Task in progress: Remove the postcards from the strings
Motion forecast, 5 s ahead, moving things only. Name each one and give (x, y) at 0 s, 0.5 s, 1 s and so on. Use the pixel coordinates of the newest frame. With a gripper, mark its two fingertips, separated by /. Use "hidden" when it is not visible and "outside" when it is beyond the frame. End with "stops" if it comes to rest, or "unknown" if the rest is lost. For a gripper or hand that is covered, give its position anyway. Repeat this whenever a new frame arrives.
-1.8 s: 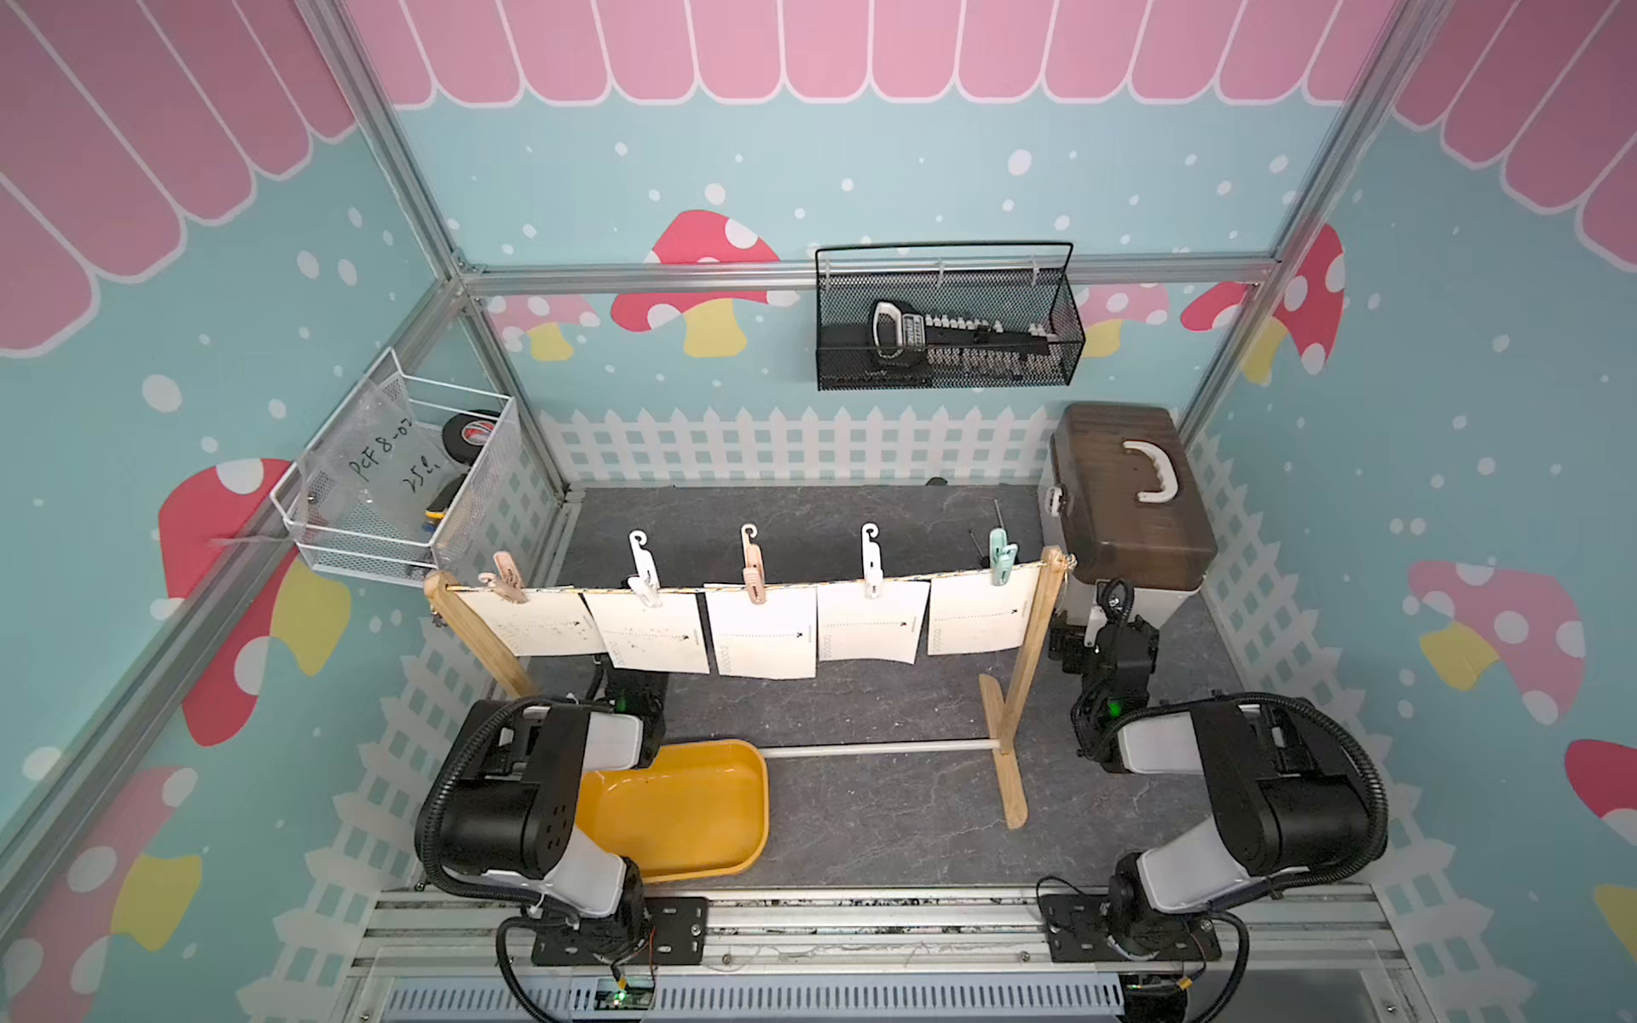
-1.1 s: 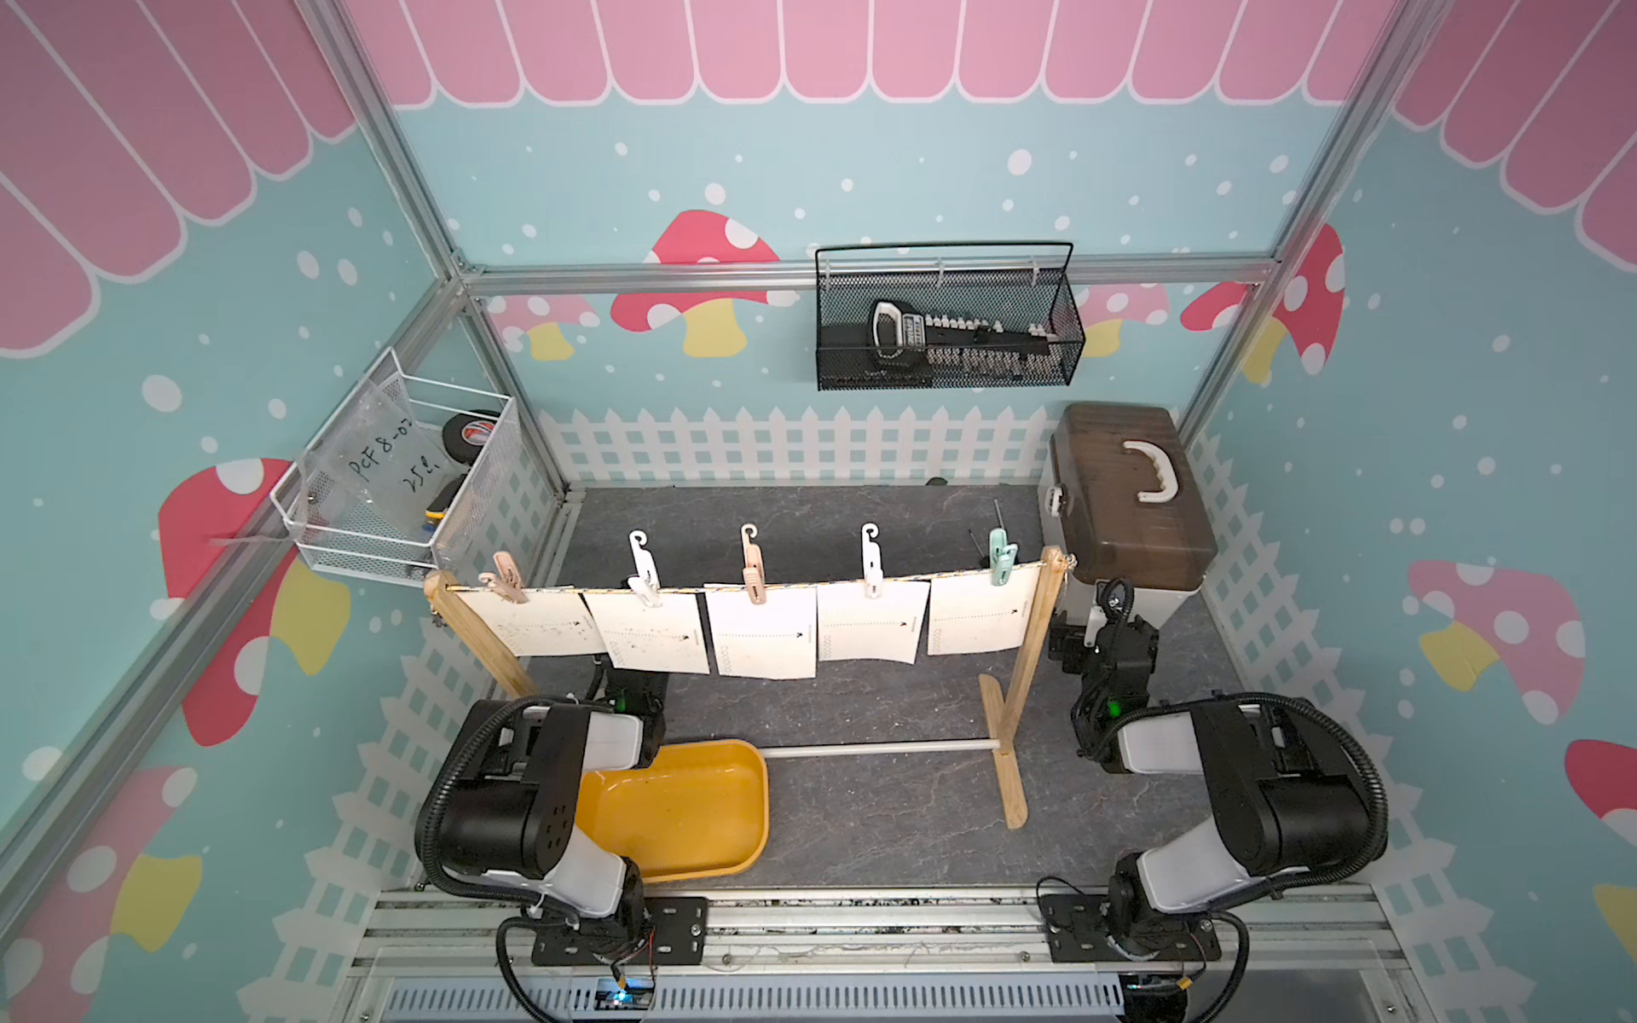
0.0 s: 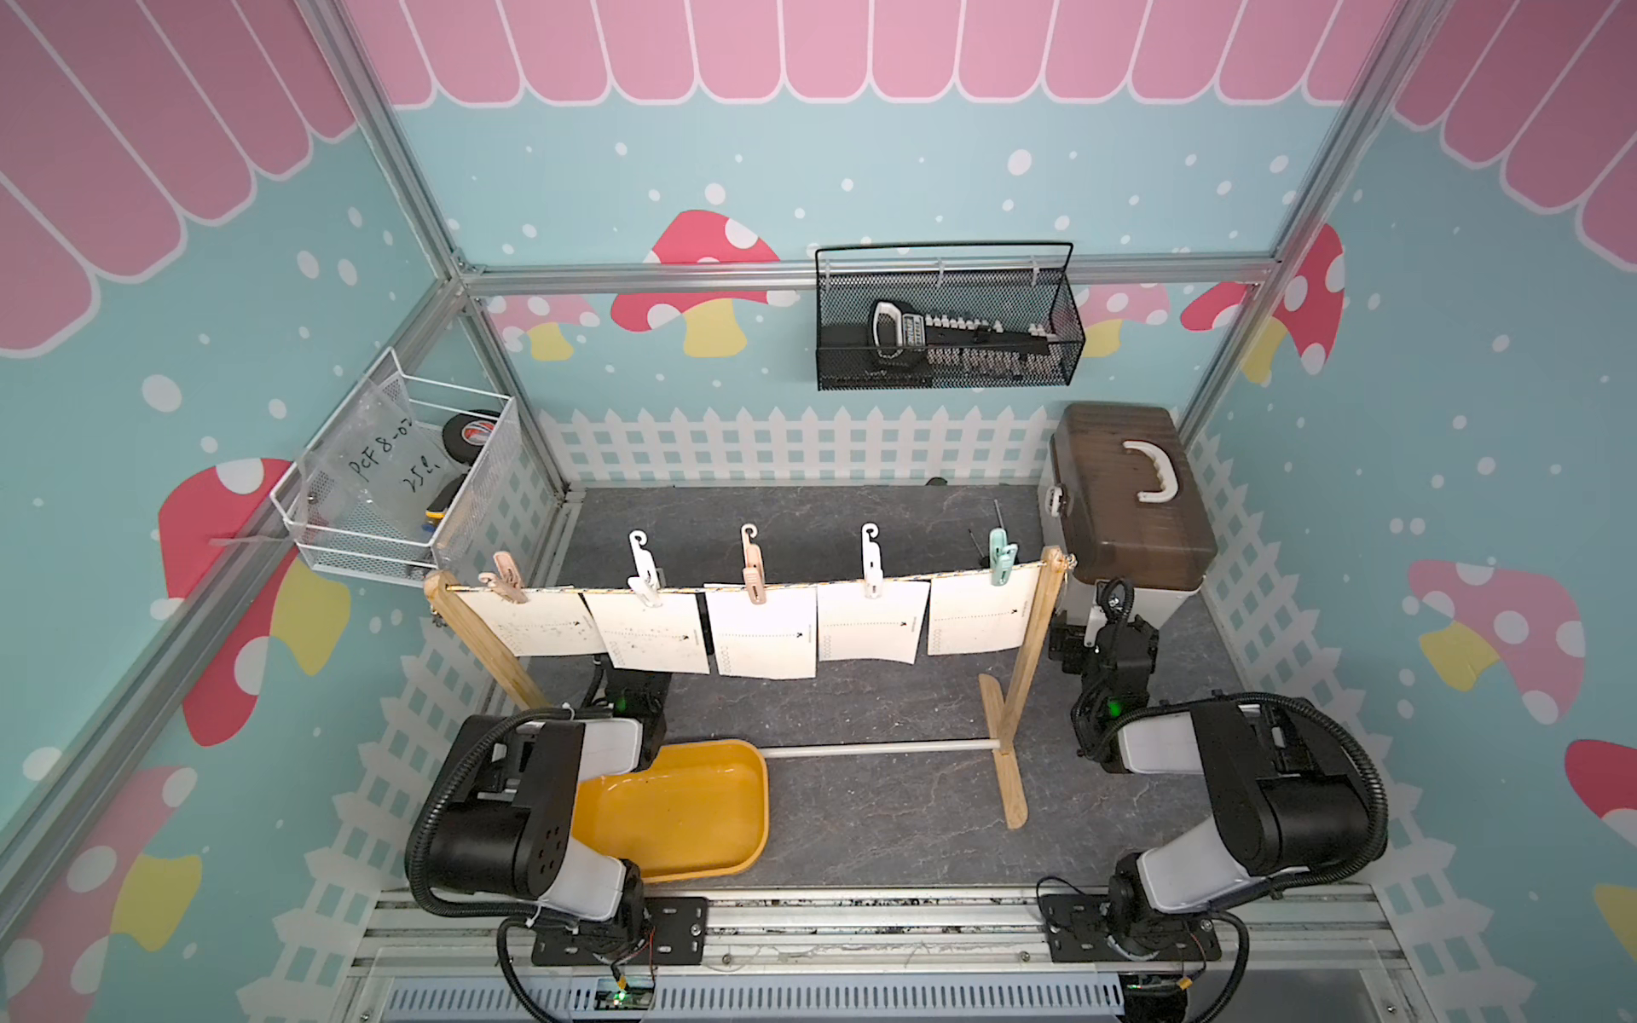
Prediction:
robot's left gripper: (641, 601)/(703, 600) (683, 576)/(744, 593) (740, 597)/(782, 642) (811, 625)/(828, 678) (882, 673)/(881, 727) (941, 718)/(939, 783) (939, 694)/(965, 786) (919, 650)/(956, 754) (915, 624)/(958, 705) (924, 603)/(962, 662) (944, 619)/(962, 653)
robot's right gripper: (1064, 607)/(1127, 618) (1064, 607)/(1127, 618) (1064, 607)/(1127, 618) (1064, 607)/(1127, 618) (1064, 607)/(1127, 618) (1071, 594)/(1136, 604) (1136, 553)/(1194, 587) (1153, 521)/(1199, 546) (1158, 497)/(1176, 536) (1141, 498)/(1140, 545) (1137, 498)/(1129, 546)

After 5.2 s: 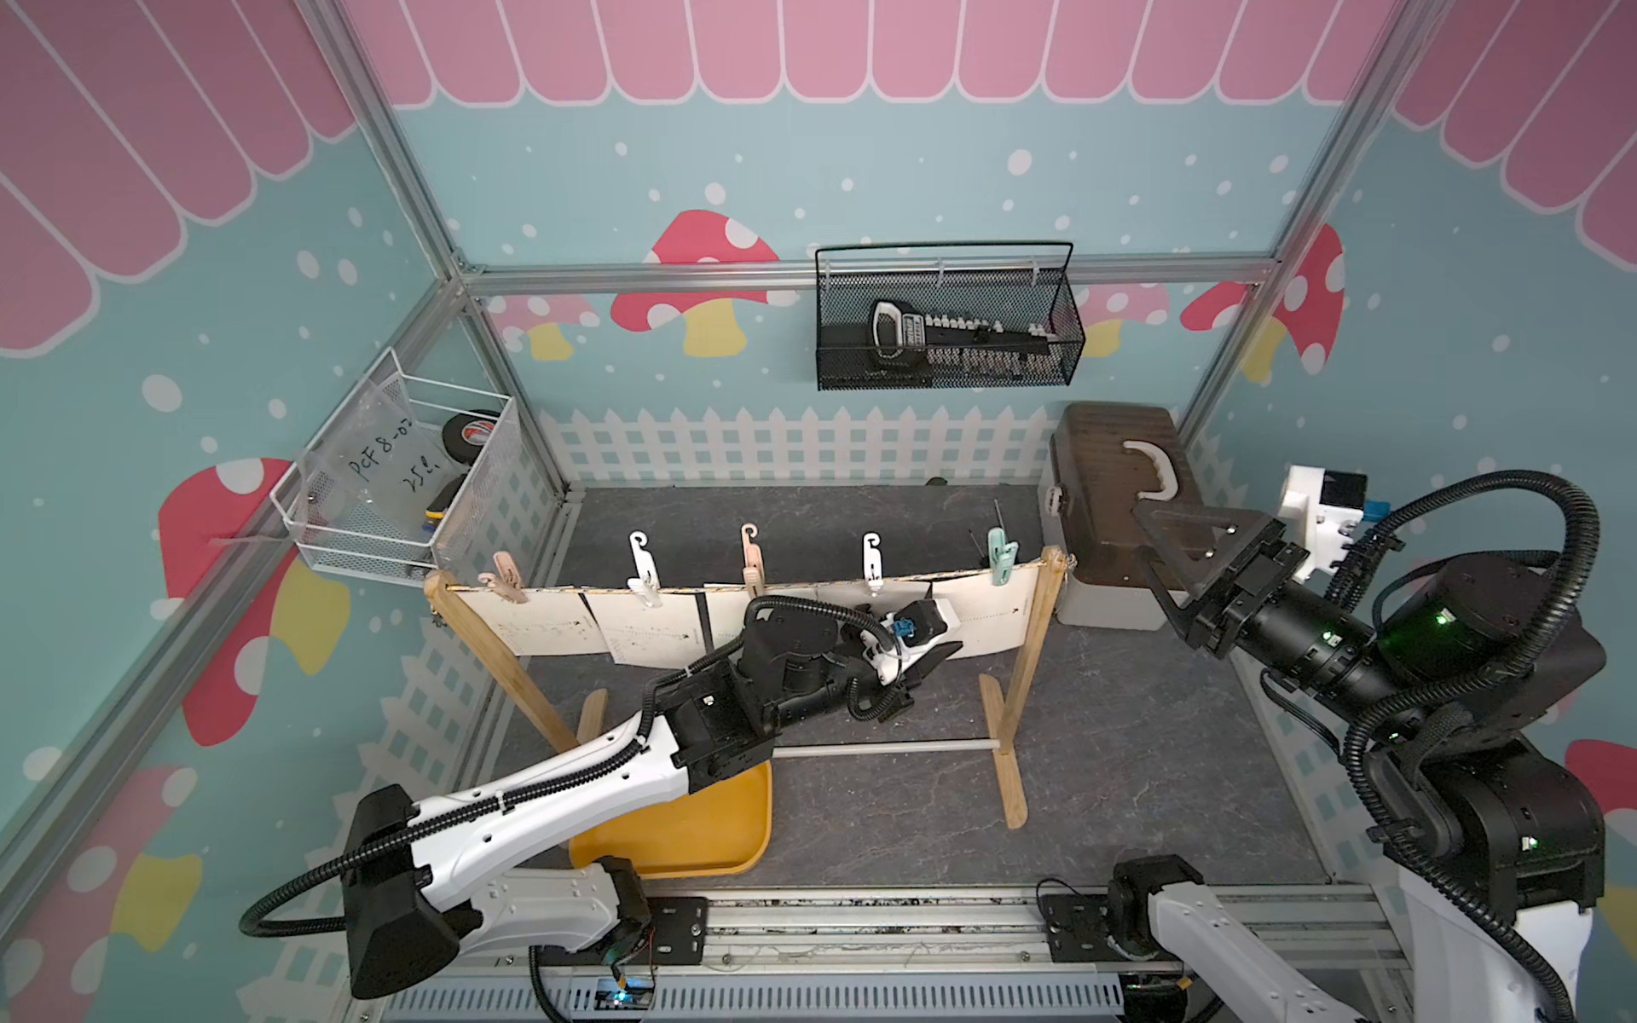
cream postcard: (980, 611) (967, 590) stops
cream postcard: (872, 611) (872, 594) (872, 589) stops
robot's left gripper: (950, 627)/(959, 646) (948, 614)/(954, 626) (947, 604)/(951, 614) (945, 596)/(949, 605) (944, 589)/(948, 598) (941, 588)/(945, 596) stops
robot's right gripper: (1138, 496)/(1128, 546) (1105, 507)/(1102, 566) (1093, 526)/(1103, 590) (1043, 518)/(1061, 579) (997, 532)/(1021, 587) (974, 542)/(994, 578) (985, 545)/(1003, 577) (992, 550)/(1008, 577) (994, 558)/(1007, 580) (988, 558)/(1006, 587) (980, 551)/(1000, 584)

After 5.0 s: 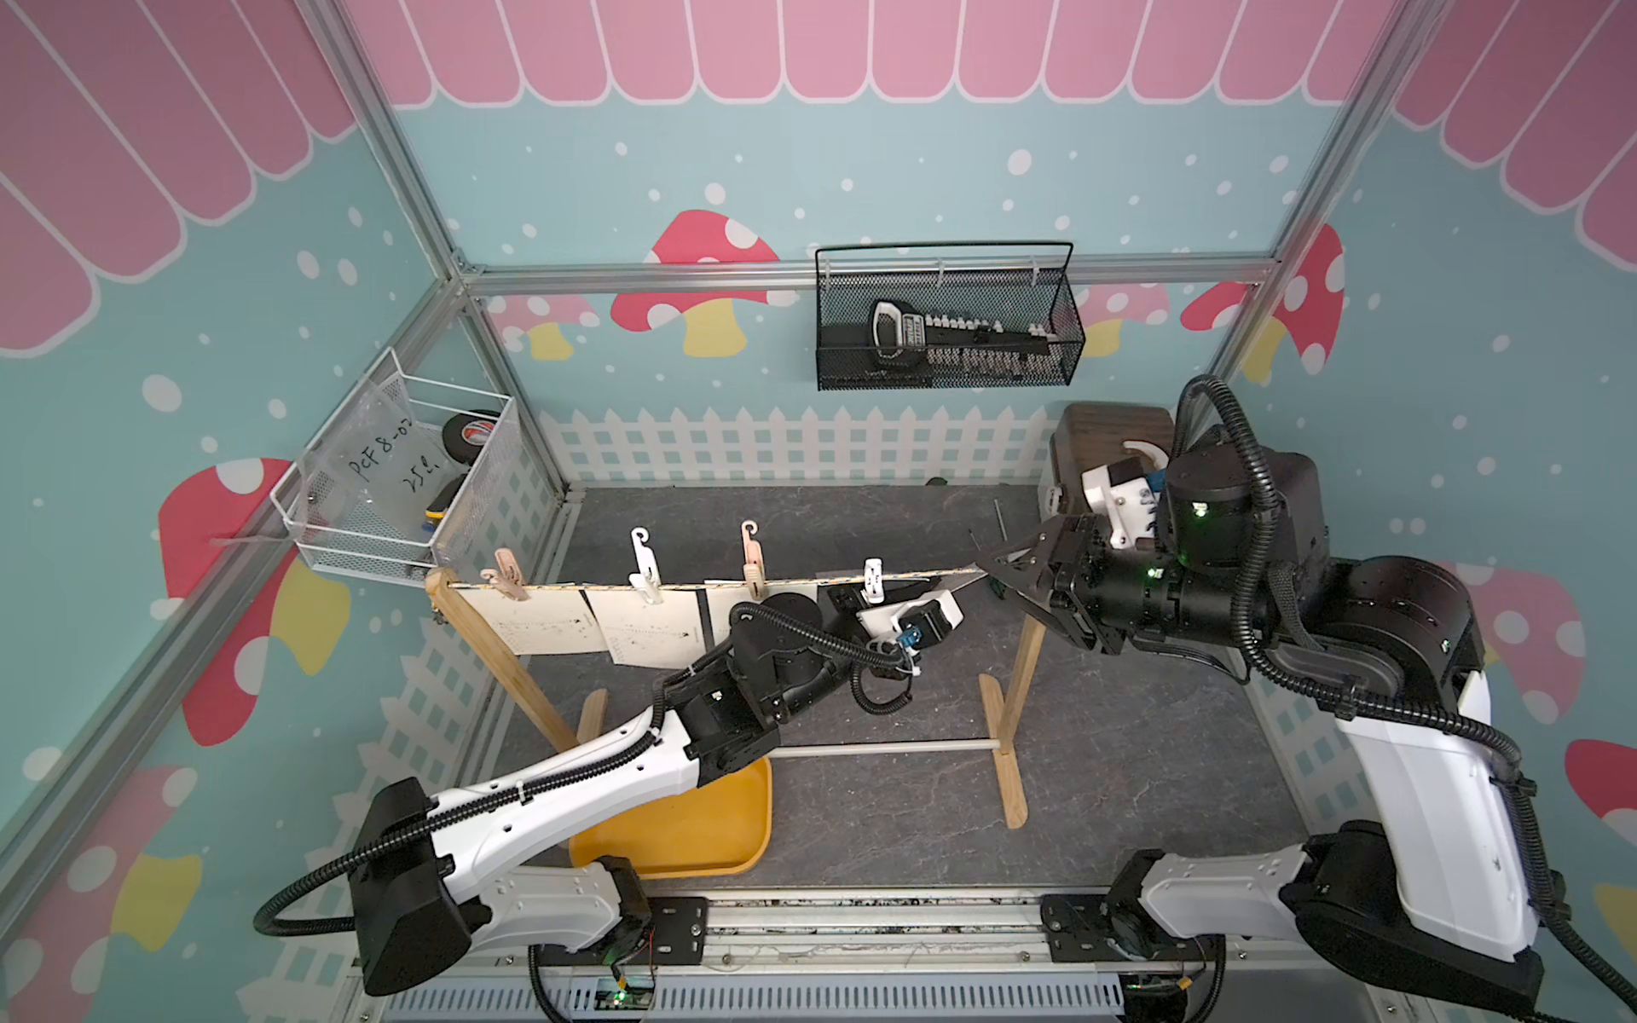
cream postcard: (964, 578) (962, 576) (964, 563) (966, 553) (970, 548) (972, 547) (969, 555) (961, 575) (955, 601) (948, 625) (946, 638)
cream postcard: (870, 581) (870, 578) (870, 574) (870, 569) (870, 568) (870, 568) (871, 577) (872, 591) (872, 602) (872, 608) (873, 616)
robot's left gripper: (938, 579)/(942, 586) (937, 579)/(941, 586) (936, 573)/(938, 577) (932, 563)/(935, 567) (932, 560)/(933, 562) (932, 561)/(933, 563) (931, 568)/(932, 570) (927, 587)/(928, 589) (920, 612)/(921, 614) (915, 635)/(916, 637) (913, 655)/(914, 657)
robot's right gripper: (980, 551)/(1000, 584) (975, 544)/(994, 580) (980, 540)/(997, 576) (983, 544)/(995, 570) (985, 549)/(994, 566) (987, 552)/(994, 566) (999, 558)/(1005, 571) (1000, 565)/(1007, 577) (1003, 569)/(1010, 580) (979, 567)/(986, 577) (955, 572)/(962, 578)

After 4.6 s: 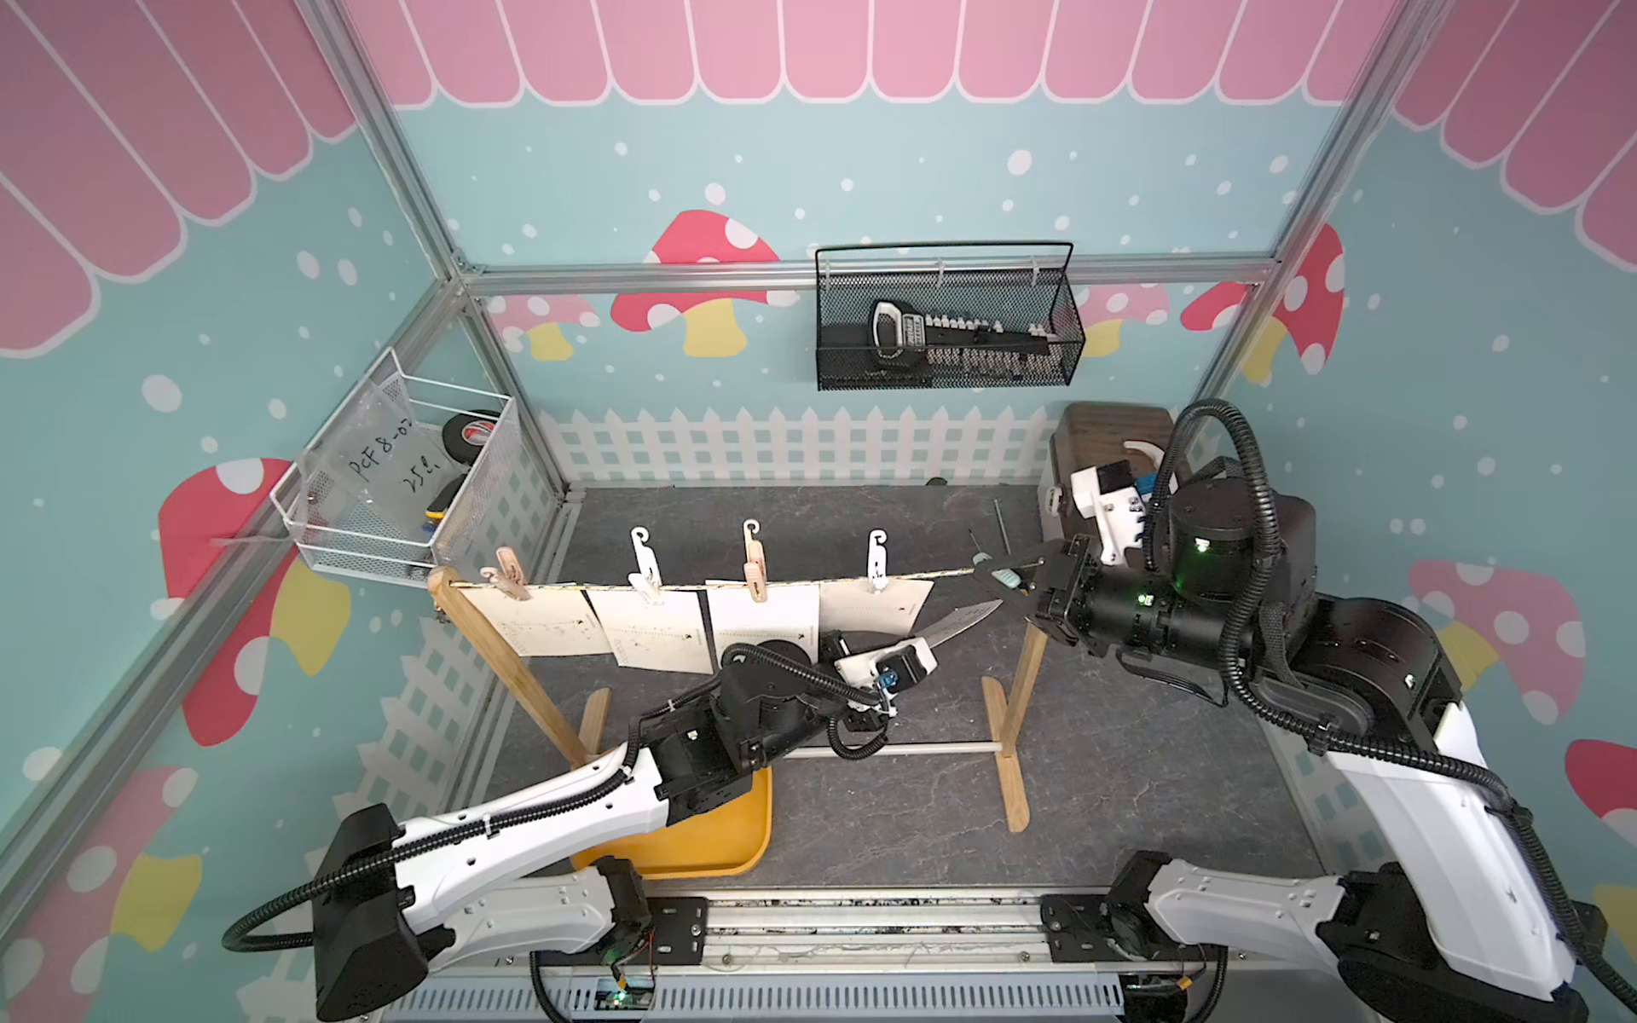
cream postcard: (946, 629) (946, 641) (946, 652) (949, 652) (951, 652) (952, 652) (952, 652) (941, 683) (926, 742) (928, 789) (945, 793)
teal clothespin: (1003, 575) (995, 586) (987, 596) (983, 584) (978, 573) (969, 560) (957, 552) stops
robot's left gripper: (915, 641)/(915, 643) (913, 657)/(914, 659) (912, 672)/(913, 674) (911, 676)/(912, 677) (915, 674)/(916, 676) (915, 673)/(916, 674) (915, 673)/(916, 675) (911, 702)/(912, 704) (901, 761)/(901, 762) (885, 789)/(886, 790) (900, 788)/(901, 790)
robot's right gripper: (976, 565)/(983, 575) (956, 574)/(963, 579) (962, 596)/(969, 596) (954, 597)/(961, 595) (953, 573)/(960, 578) (957, 559)/(968, 571) (960, 553)/(975, 566) (980, 568)/(997, 565) (1027, 605)/(1045, 586) (1027, 621)/(1047, 601) (1063, 602)/(1090, 585)

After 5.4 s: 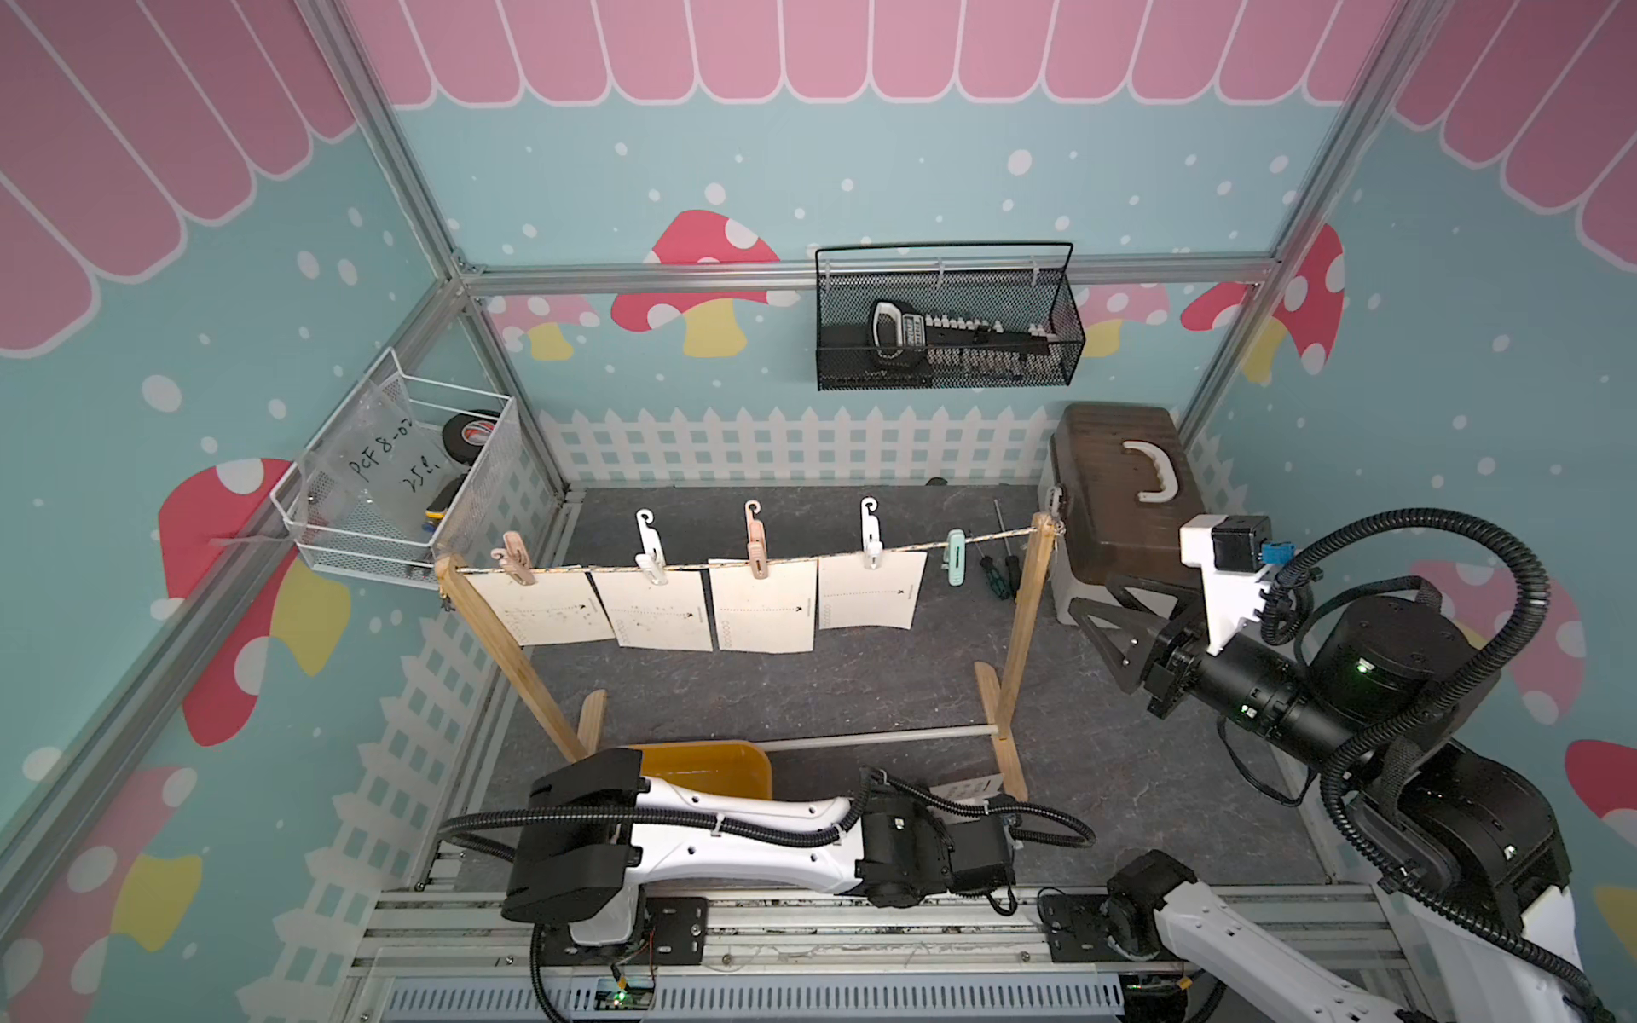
robot's left gripper: (921, 808)/(921, 810) (940, 841)/(941, 843) (959, 824)/(960, 825) (956, 820)/(957, 820) (944, 817)/(957, 820) (913, 806)/(948, 818) (901, 786)/(931, 826) (874, 689)/(907, 761) (822, 602)/(867, 650) (815, 586)/(861, 634) (810, 574)/(857, 623)
robot's right gripper: (1071, 593)/(1099, 577) (1073, 592)/(1100, 576) (1075, 592)/(1103, 576) (1076, 591)/(1104, 575) (1076, 587)/(1104, 572) (1076, 588)/(1104, 571) (1057, 595)/(1082, 561) (978, 508)/(996, 470) (922, 489)/(934, 448) (887, 521)/(896, 481) (883, 533)/(890, 491)

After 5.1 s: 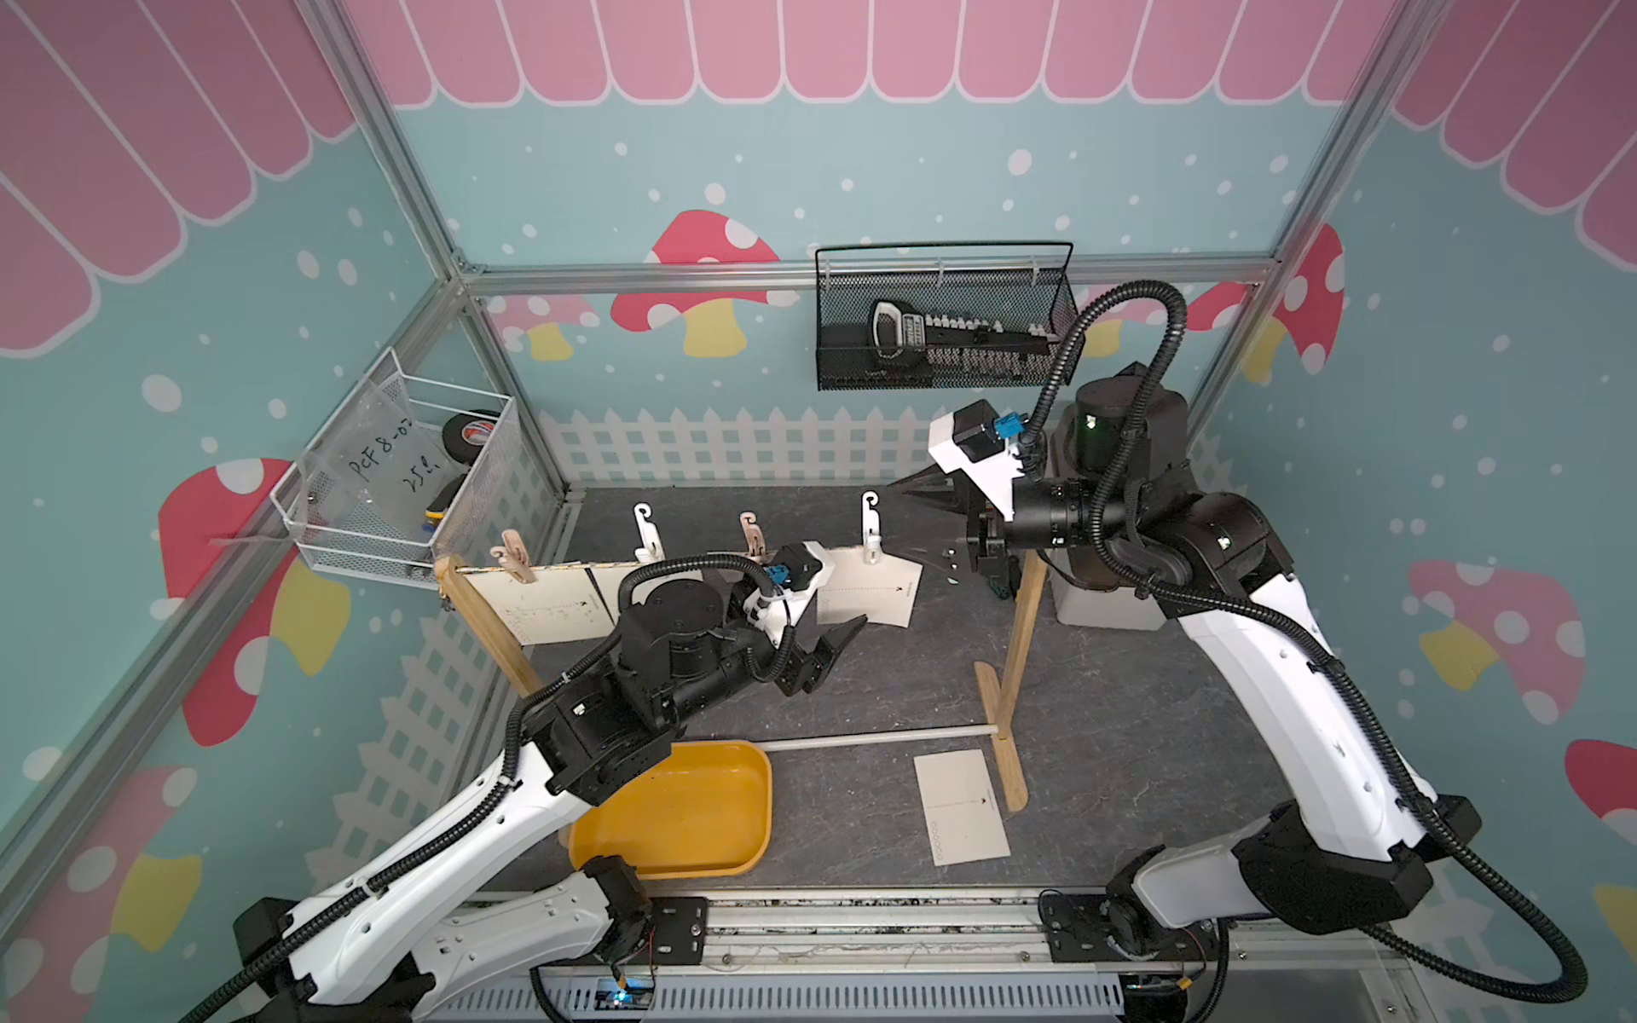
cream postcard: (867, 586) (864, 588) (860, 576) (864, 578) (866, 580) (873, 592) (875, 609) (881, 652) (901, 733) (907, 791) (891, 812)
white clothespin: (870, 524) (870, 522) (867, 516) (867, 515) (866, 516) (873, 500) (879, 478) (915, 491) (1005, 556) (1083, 628) (1088, 671)
robot's left gripper: (819, 572)/(863, 619) (826, 571)/(842, 588) (834, 579)/(835, 580) (836, 579)/(838, 580) (839, 580)/(840, 582) (842, 599)/(843, 601) (844, 617)/(845, 618) (840, 644)/(841, 645) (885, 744)/(885, 746) (887, 812)/(887, 814) (887, 819)/(887, 821)
robot's right gripper: (881, 540)/(886, 497) (873, 551)/(878, 509) (858, 544)/(861, 507) (857, 534)/(859, 513) (854, 526)/(856, 512) (868, 500)/(871, 487) (871, 477)/(876, 464) (908, 490)/(913, 476) (1003, 550)/(1009, 536) (1076, 647)/(1083, 638) (1074, 687)/(1081, 679)

